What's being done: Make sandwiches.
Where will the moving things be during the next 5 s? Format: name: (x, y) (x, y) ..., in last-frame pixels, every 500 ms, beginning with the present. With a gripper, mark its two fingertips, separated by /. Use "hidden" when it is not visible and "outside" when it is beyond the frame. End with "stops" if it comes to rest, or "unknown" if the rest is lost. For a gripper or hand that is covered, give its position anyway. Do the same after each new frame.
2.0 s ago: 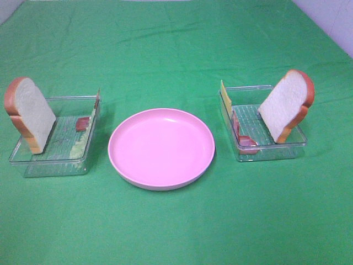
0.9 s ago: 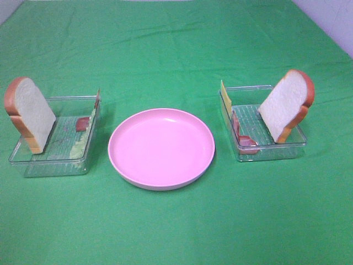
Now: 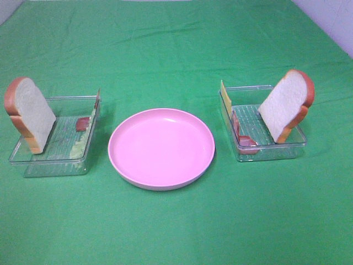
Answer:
white bread slice: (30, 115) (30, 115) (30, 115) (30, 115) (30, 115) (30, 115) (30, 114) (22, 91) (37, 51) (80, 55) (128, 100)
left gripper: outside outside outside outside outside (1, 112)/(31, 111) (2, 107)/(28, 104) (1, 81)/(14, 78) (11, 39)/(21, 33) (47, 42)/(64, 35) (101, 88)/(117, 83)

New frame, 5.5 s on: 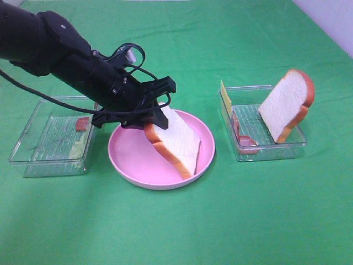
white bread slice: (173, 141) (175, 142) (163, 152) stops
pale green lettuce leaf: (83, 139) (83, 139) (83, 139) (83, 139) (83, 139) (83, 139) (83, 139) (83, 139) (91, 123) (136, 111) (172, 127)
left gripper: (151, 131)/(167, 128) (151, 131)/(168, 129) (131, 114)/(172, 108) (89, 90)/(136, 87) (56, 114)/(106, 118) (64, 127)/(110, 131) (75, 134)/(112, 137) (95, 132)/(102, 133) (97, 110)/(101, 110) (132, 99)/(136, 98) (169, 115)/(173, 113)

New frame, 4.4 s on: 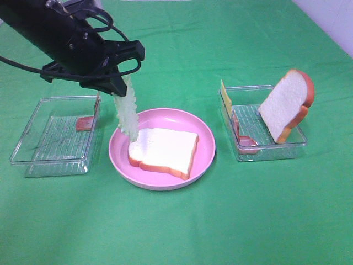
pale green lettuce leaf: (126, 109) (172, 122) (170, 145) (165, 148) (159, 151) stops
bacon strip: (89, 116) (89, 116) (89, 116) (89, 116) (89, 116) (89, 116) (89, 116) (89, 116) (89, 116) (102, 92) (161, 78)
left gripper: (121, 96)/(125, 96) (171, 111)/(175, 109) (163, 132)/(167, 130) (149, 120)/(171, 116) (131, 104)/(169, 99) (92, 81)/(133, 84) (74, 91)/(114, 96) (80, 103)/(110, 106) (94, 102)/(101, 103) (103, 77)/(107, 78) (156, 63)/(160, 60)

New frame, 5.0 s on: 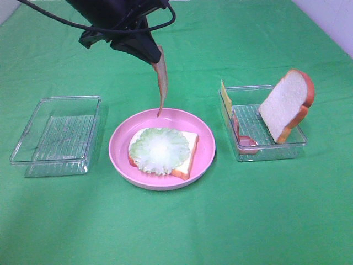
bacon strip: (161, 78) (191, 126) (174, 133) (172, 137) (169, 142) (167, 145) stops
left gripper: (156, 63)/(160, 60) (184, 109)/(188, 107) (156, 116)/(161, 115) (120, 84)/(141, 88) (83, 52)/(122, 61) (54, 27)/(106, 39) outside outside outside outside outside

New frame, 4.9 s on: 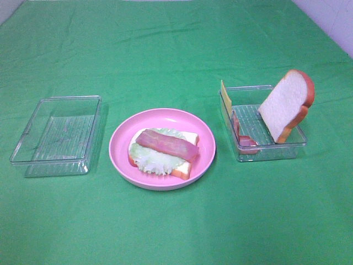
bacon strip: (243, 137) (243, 137) (243, 137) (243, 137) (243, 137) (242, 118) (241, 98) (227, 81) (160, 94) (130, 125) (140, 142)
right gripper: outside outside outside (225, 113)/(255, 111) (227, 124)/(248, 121) (231, 105)/(245, 103) (234, 85)/(243, 85) (223, 67)/(227, 69) (155, 78)/(159, 81) (130, 112)/(134, 115) (147, 130)/(161, 131)

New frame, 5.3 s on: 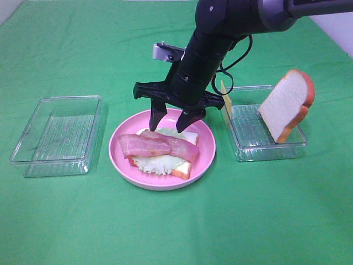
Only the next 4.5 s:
bacon strip: (144, 145) (133, 164) (137, 165) (140, 165) (140, 165) (140, 165) (140, 165) (140, 165) (140, 165) (130, 169)
yellow cheese slice: (226, 103) (226, 103) (226, 103) (226, 103) (227, 103) (227, 103) (224, 101) (209, 89) (161, 105) (138, 143)
right gripper: (152, 131)/(179, 132) (174, 97)/(206, 93) (193, 93)/(224, 89) (208, 96)/(236, 93) (214, 99)/(233, 97) (221, 101)/(231, 100) (222, 97)/(225, 98) (208, 82)/(212, 83) (159, 93)/(163, 96) (144, 132)/(148, 134)

